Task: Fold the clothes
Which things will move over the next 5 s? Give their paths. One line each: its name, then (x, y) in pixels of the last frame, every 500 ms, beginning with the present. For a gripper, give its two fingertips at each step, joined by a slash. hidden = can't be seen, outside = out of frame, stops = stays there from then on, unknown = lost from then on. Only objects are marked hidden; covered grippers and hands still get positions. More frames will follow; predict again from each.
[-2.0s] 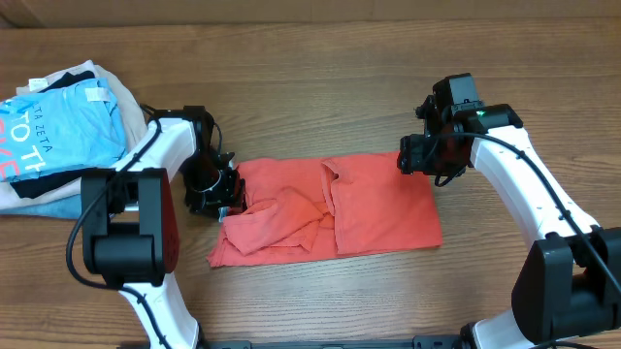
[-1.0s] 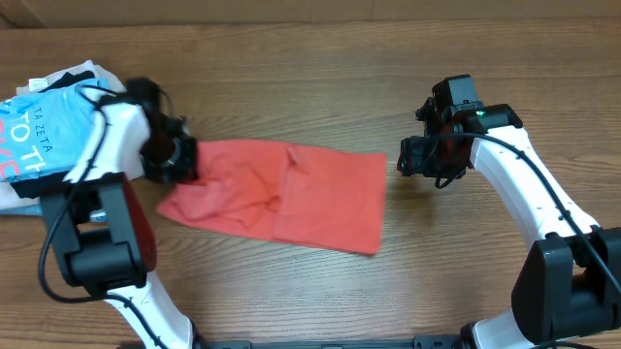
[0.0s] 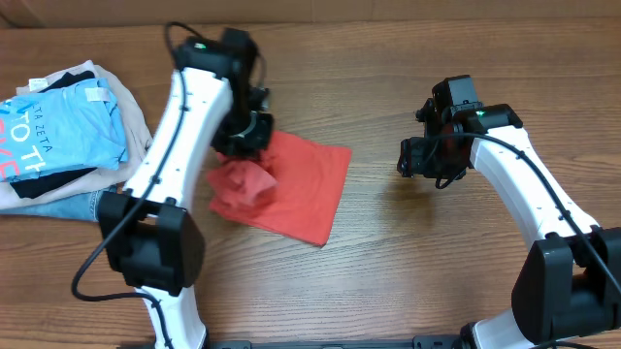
robot's left gripper: (256, 159)/(257, 159) (287, 171)/(289, 172) (301, 172)/(307, 173) (326, 172)/(343, 174) (265, 173)/(280, 173) (232, 175)/(251, 173) (232, 192)/(252, 189) (231, 192)/(254, 189) stops
robot's right gripper: (399, 169)/(428, 171) (400, 171)/(429, 173) (400, 171)/(429, 173) (399, 171)/(429, 173) (373, 165)/(401, 162) (332, 170)/(357, 149) (316, 168)/(338, 144) (316, 166)/(326, 155) (343, 146)/(352, 143) (350, 154)/(368, 148) (324, 131)/(336, 125)

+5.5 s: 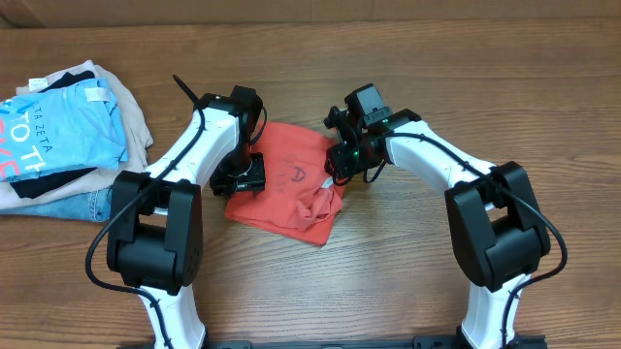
red t-shirt: (289, 183) (289, 182) (290, 182) (290, 182) (290, 182) (290, 182) (291, 183) (291, 184) (292, 185) (244, 167) (192, 148)
robot's left gripper: (231, 197)/(254, 194) (231, 197)/(254, 194) (232, 195)/(255, 192) (232, 195)/(255, 192) (231, 197)/(255, 194) (231, 191)/(253, 189) (241, 109)/(280, 114) (253, 128)/(284, 127) (277, 144)/(281, 144) (252, 129)/(254, 129) (180, 102)/(182, 102)
robot's right gripper: (330, 170)/(342, 166) (348, 178)/(360, 173) (338, 180)/(352, 175) (322, 222)/(338, 214) (335, 233)/(352, 227) (347, 237)/(363, 233) (363, 207)/(382, 202) (368, 209)/(387, 204) (368, 209)/(387, 204) (382, 197)/(401, 195) (401, 186)/(421, 186)

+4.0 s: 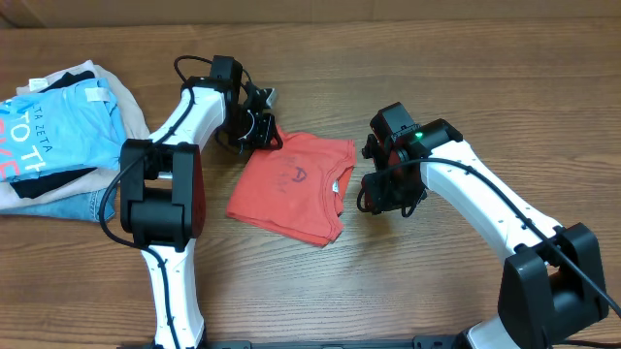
red t-shirt: (292, 185) (240, 166) (189, 146) (133, 116) (93, 107) (70, 112) (71, 117) (72, 122) (71, 126) stops
robot's left gripper: (277, 145)/(281, 144) (247, 125)/(249, 125) (176, 101)/(178, 101) (103, 62)/(106, 62) (34, 69)/(38, 69) outside outside/(1, 98) outside/(6, 106) outside/(14, 133) outside/(1, 107) outside
robot's right gripper: (368, 209)/(387, 204) (384, 195)/(403, 193) (401, 186)/(421, 186) (403, 188)/(423, 188) (403, 188)/(423, 188) stops

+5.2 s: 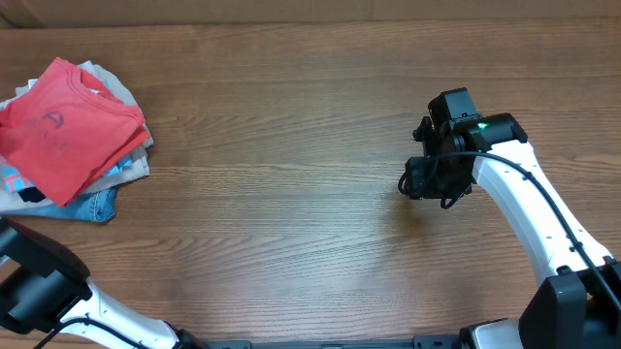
robot's left gripper: outside outside outside (67, 50)/(124, 36) (157, 110)/(209, 107) (151, 129)/(202, 128) (136, 201)/(198, 201) (140, 215)/(201, 214) stops
robot's right gripper: (406, 192)/(427, 192) (407, 194)/(428, 194) (388, 175)/(431, 174) (380, 101)/(425, 98) (396, 110)/(445, 109) (438, 131)/(493, 134) (443, 191)/(496, 196) (442, 198)/(494, 204) (451, 201)/(504, 208) (466, 228)/(523, 228) (454, 193)/(510, 189)

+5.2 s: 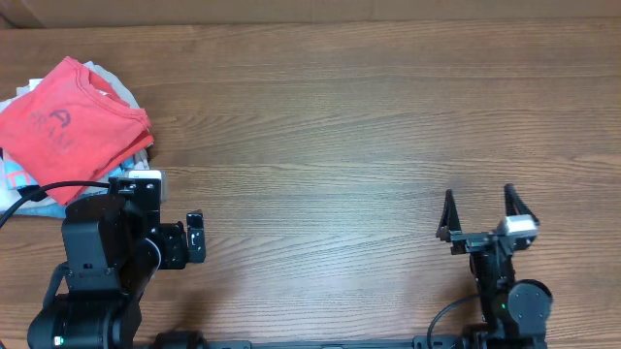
robot's left gripper: (140, 215)/(200, 214) (140, 215)/(200, 214) (140, 215)/(200, 214) (138, 217)/(199, 217) (152, 228)/(209, 229) (157, 198)/(214, 202) (167, 203)/(220, 207) stops

